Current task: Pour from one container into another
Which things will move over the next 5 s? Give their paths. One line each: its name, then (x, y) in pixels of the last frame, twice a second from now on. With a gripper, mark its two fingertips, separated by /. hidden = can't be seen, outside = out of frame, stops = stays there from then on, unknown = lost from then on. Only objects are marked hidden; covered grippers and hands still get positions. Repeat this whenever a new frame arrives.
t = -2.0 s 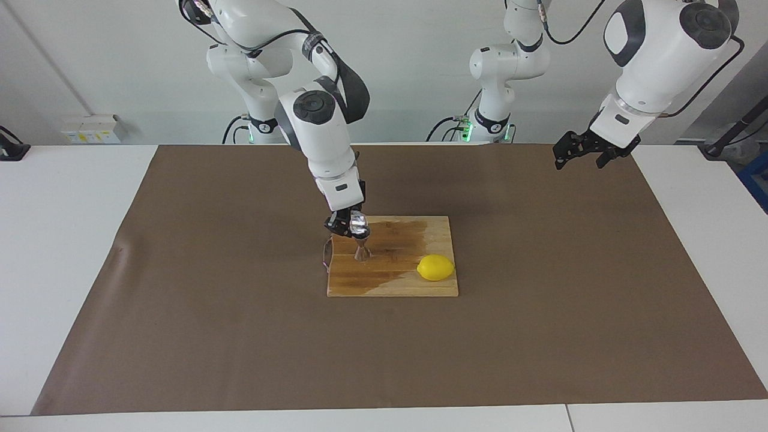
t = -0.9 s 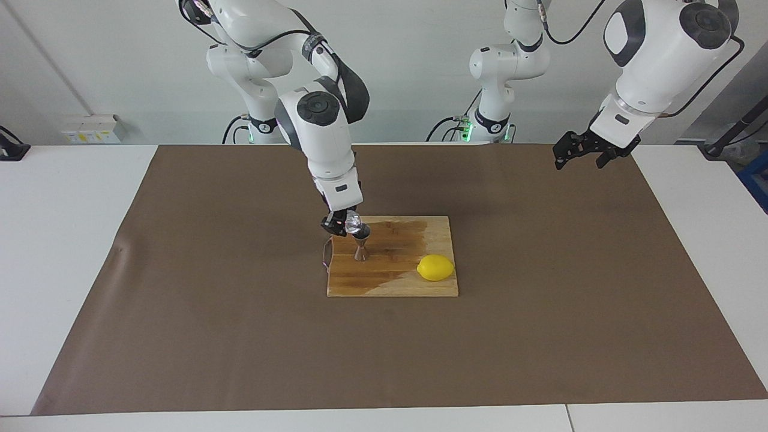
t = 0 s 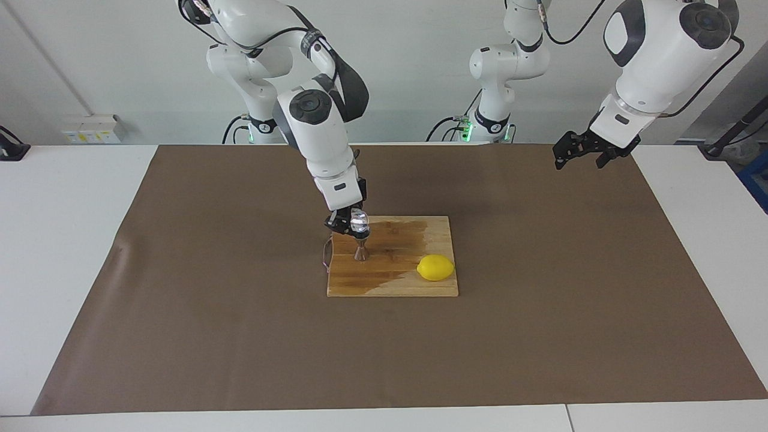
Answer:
small clear glass: (359, 221) (332, 216) (246, 233) (219, 244) (206, 254) (205, 258) (207, 258) stops
left gripper: (353, 234)/(364, 217) (328, 232)/(335, 210) (245, 249)/(253, 223) (220, 257)/(227, 234) (208, 266)/(215, 245) (206, 271)/(213, 250) (210, 271)/(215, 249) (213, 270)/(218, 248) (212, 271)/(219, 247) (206, 275)/(221, 241) (175, 269)/(205, 231)

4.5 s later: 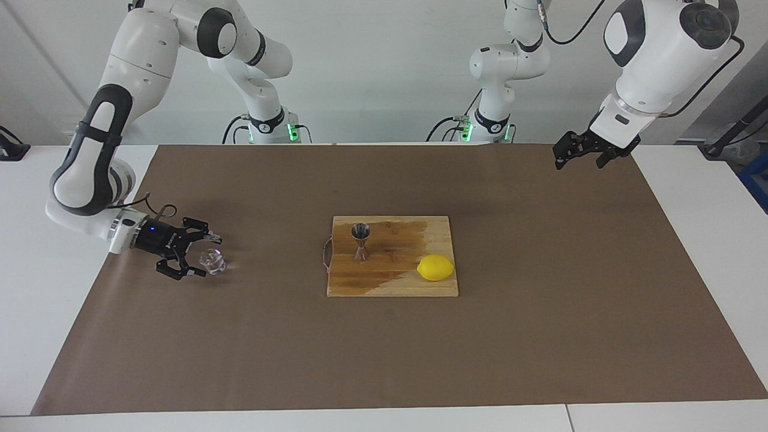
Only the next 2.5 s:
left gripper: (205, 275)/(221, 241) (174, 269)/(204, 231) (159, 270)/(204, 251) (142, 230)/(187, 234) (130, 166)/(173, 176) (126, 148)/(168, 158)

